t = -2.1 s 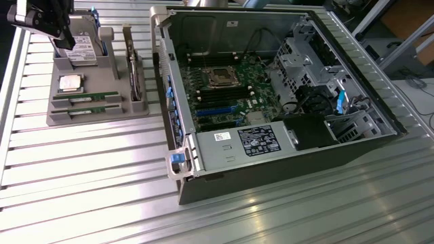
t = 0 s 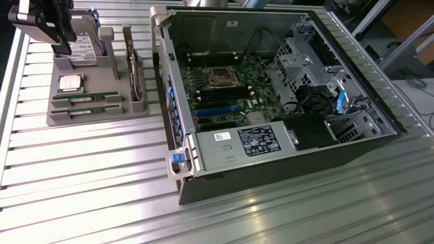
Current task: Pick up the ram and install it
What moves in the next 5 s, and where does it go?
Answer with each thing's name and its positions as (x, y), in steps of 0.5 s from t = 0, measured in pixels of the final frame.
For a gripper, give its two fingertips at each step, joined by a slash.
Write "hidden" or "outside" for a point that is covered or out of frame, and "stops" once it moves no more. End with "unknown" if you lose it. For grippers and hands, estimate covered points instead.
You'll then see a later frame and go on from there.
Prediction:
black robot gripper: (63, 54)/(71, 41) (63, 55)/(71, 42) (64, 56)/(71, 43) (64, 57)/(72, 44) (65, 58)/(72, 45) (65, 59)/(73, 46) (66, 60)/(73, 47) (66, 61)/(74, 48) (67, 62)/(74, 50) stops

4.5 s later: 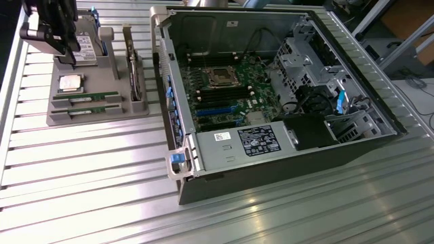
black robot gripper: (68, 64)/(75, 51) (68, 65)/(75, 52) (69, 66)/(75, 53) (69, 67)/(76, 54) (70, 68)/(76, 55) (71, 69)/(77, 56) (72, 71)/(77, 58) (73, 73)/(78, 60) (74, 74)/(80, 61) (78, 76)/(82, 63) (81, 77)/(84, 64)

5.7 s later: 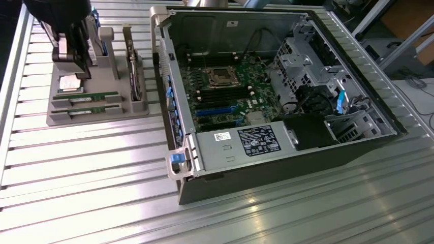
black robot gripper: (84, 79)/(87, 66) (85, 79)/(88, 67) (86, 80)/(88, 68) (87, 81)/(89, 69) (88, 83)/(90, 70) (89, 84)/(91, 71) (90, 85)/(91, 72) (91, 86)/(92, 73) (92, 87)/(93, 74) stops

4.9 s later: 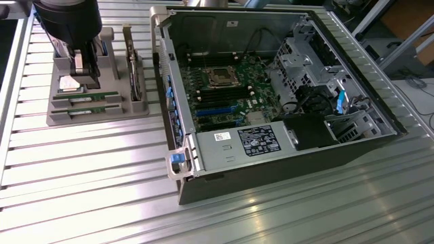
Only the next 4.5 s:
black robot gripper: (93, 89)/(94, 76) (94, 90)/(95, 77) (95, 91)/(96, 78) (96, 91)/(96, 79) (96, 93)/(97, 80) (97, 94)/(97, 81) (98, 95)/(98, 82) (99, 96)/(99, 83) stops

